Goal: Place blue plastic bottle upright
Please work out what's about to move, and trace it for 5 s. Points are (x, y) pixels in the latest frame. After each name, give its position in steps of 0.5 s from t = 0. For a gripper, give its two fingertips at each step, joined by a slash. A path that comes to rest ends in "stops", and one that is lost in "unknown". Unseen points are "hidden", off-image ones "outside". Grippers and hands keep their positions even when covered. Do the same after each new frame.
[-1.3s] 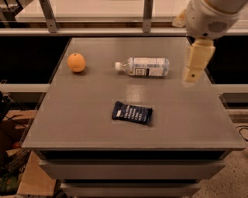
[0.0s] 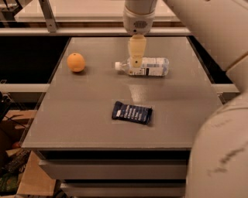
clear plastic water bottle: (144, 67) (144, 67) (144, 67) (144, 67) (145, 69) (146, 69) (148, 66) (149, 60) (152, 52) (156, 47) (161, 49)
robot gripper: (135, 73)/(132, 48) (132, 74)/(130, 54) (132, 78)/(131, 57) (133, 81)/(133, 60) (134, 81)/(133, 63) (134, 80)/(133, 64) (135, 75)/(134, 59) (136, 67)/(134, 53) (138, 58)/(137, 45) (142, 51)/(140, 39) (146, 50)/(146, 38)

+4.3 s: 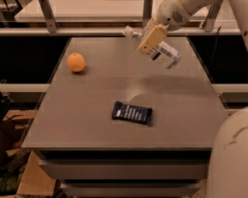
clear plastic water bottle: (154, 48) (160, 48) (162, 49) (162, 50) (163, 50) (164, 50) (165, 50) (165, 51) (164, 52) (164, 53) (162, 54)
robot gripper: (141, 52)/(139, 39) (145, 50)/(144, 38) (147, 50)/(146, 38) (148, 51)/(148, 39) (149, 52)/(151, 39) (152, 52)/(156, 38) (157, 51)/(160, 38) (157, 52)/(161, 38) (156, 52)/(162, 39) stops

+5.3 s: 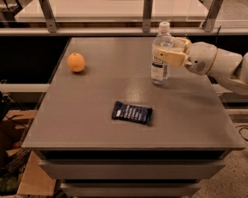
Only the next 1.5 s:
robot gripper: (154, 52)/(161, 40) (154, 64)/(169, 36) (158, 66)/(175, 32) (161, 64)/(179, 29)

